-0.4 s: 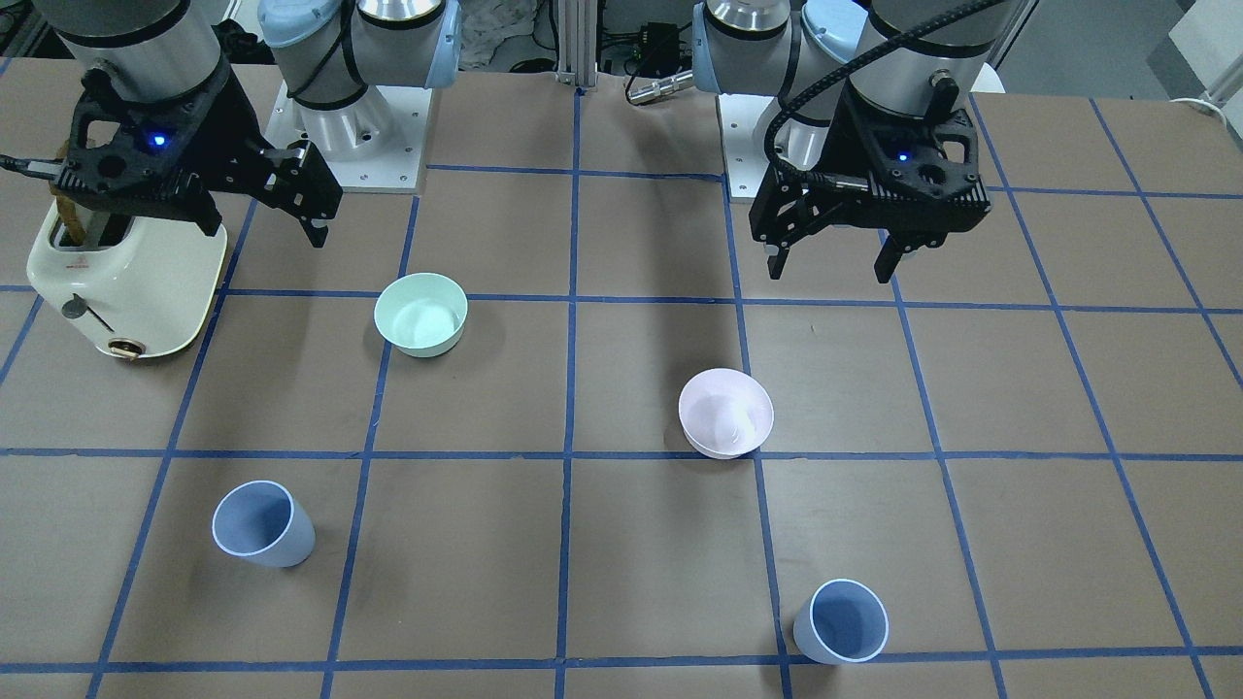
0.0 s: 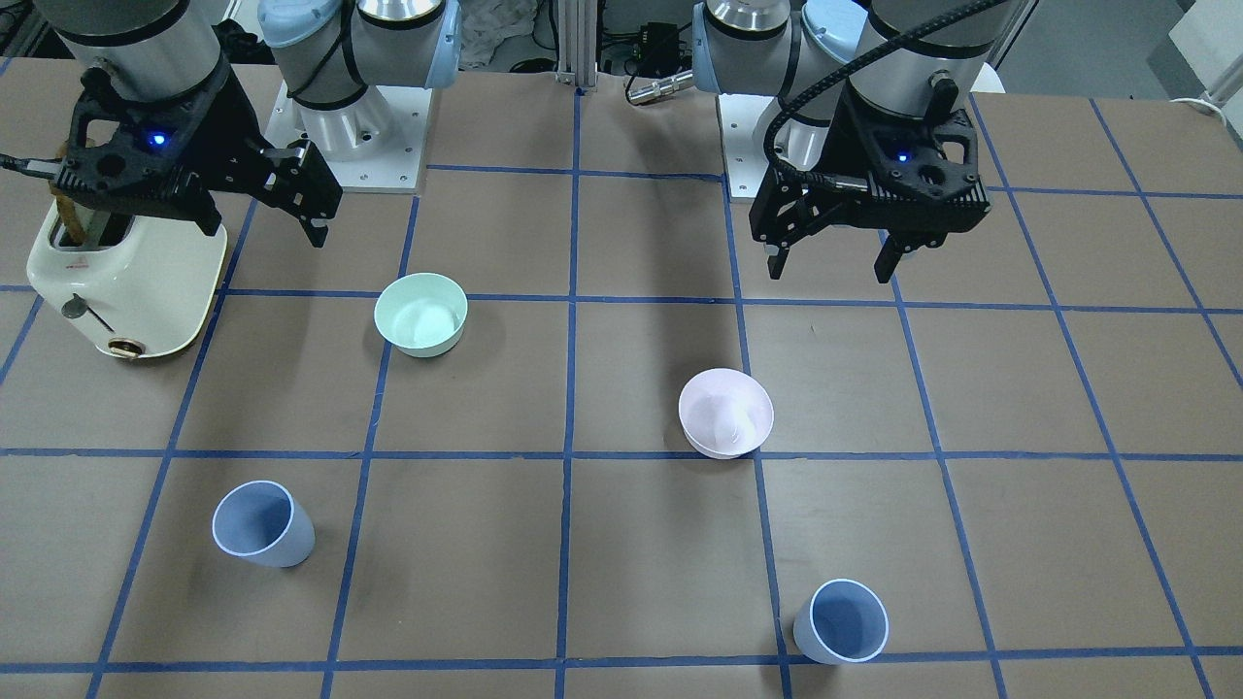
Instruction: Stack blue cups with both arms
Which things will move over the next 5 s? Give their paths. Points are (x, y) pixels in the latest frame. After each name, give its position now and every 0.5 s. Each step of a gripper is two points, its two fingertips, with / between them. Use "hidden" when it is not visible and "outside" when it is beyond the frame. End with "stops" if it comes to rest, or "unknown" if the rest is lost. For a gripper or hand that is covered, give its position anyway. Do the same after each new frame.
blue cup: (262, 524) (262, 524) (262, 524) (262, 524) (262, 524) (262, 524) (262, 524) (262, 525) (262, 526) (285, 496) (312, 461)
blue cup: (841, 621) (841, 621) (841, 621) (841, 621) (841, 621) (841, 621) (841, 621) (788, 591) (622, 496) (588, 470) (574, 455)
robot's left gripper: (871, 280)/(774, 276) (868, 282)/(772, 278) (867, 313)/(770, 308) (880, 472)/(777, 456) (886, 620)/(790, 599) (861, 630)/(785, 613) (823, 624)/(812, 622) (786, 597)/(781, 596) (582, 492)/(579, 492) (532, 445)/(528, 445) (578, 416)/(529, 413)
robot's right gripper: (319, 242)/(221, 231) (319, 243)/(221, 232) (317, 243)/(218, 233) (305, 276)/(208, 265) (239, 402)/(138, 394) (244, 515)/(149, 513) (255, 524)/(167, 525) (269, 526)/(187, 526) (244, 526)/(223, 526) (216, 518)/(212, 518) (213, 489)/(209, 489)

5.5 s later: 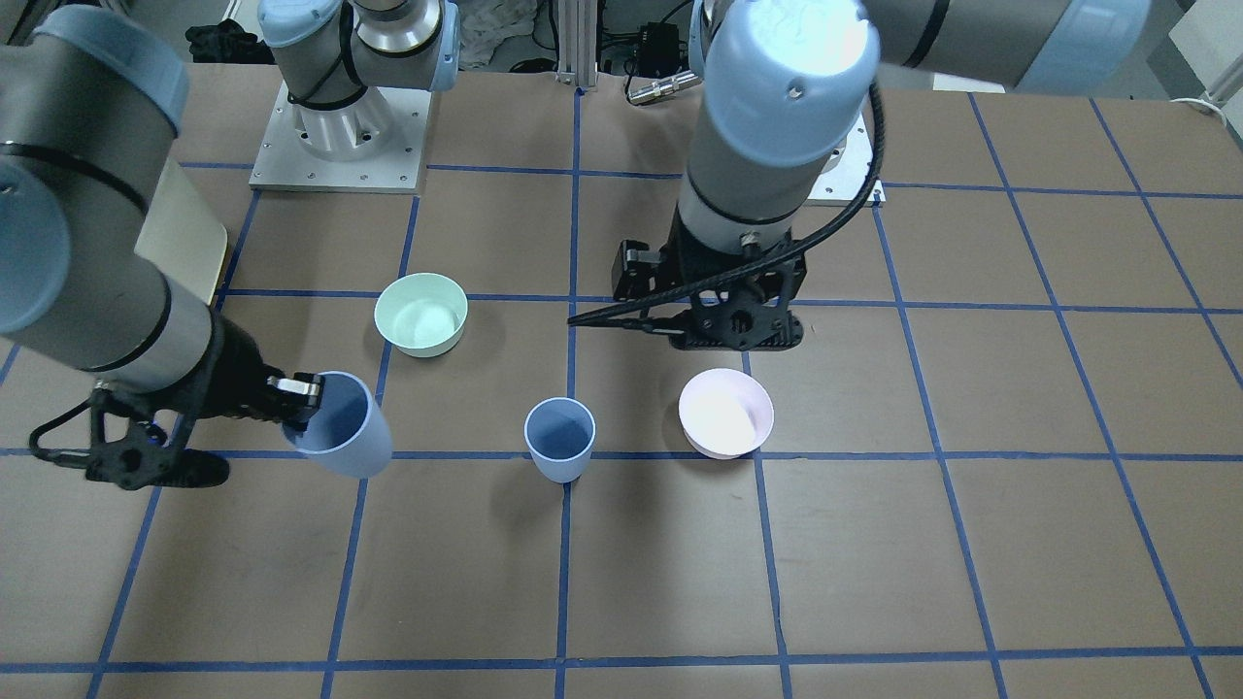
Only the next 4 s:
blue cup: (340, 425) (429, 410) (519, 395) (549, 398) (552, 408) (555, 419) stops
robot's left gripper: (737, 310)/(645, 310) (819, 285)/(727, 282) (835, 321)/(741, 316) (833, 316)/(741, 310) (834, 312)/(742, 307) stops
robot's right gripper: (301, 423)/(297, 422) (462, 371)/(458, 371) (510, 374)/(506, 374) (516, 397)/(512, 396) (520, 402)/(511, 401) (539, 403)/(474, 400) (446, 372)/(349, 372) (347, 276)/(250, 275) (334, 234)/(238, 230)

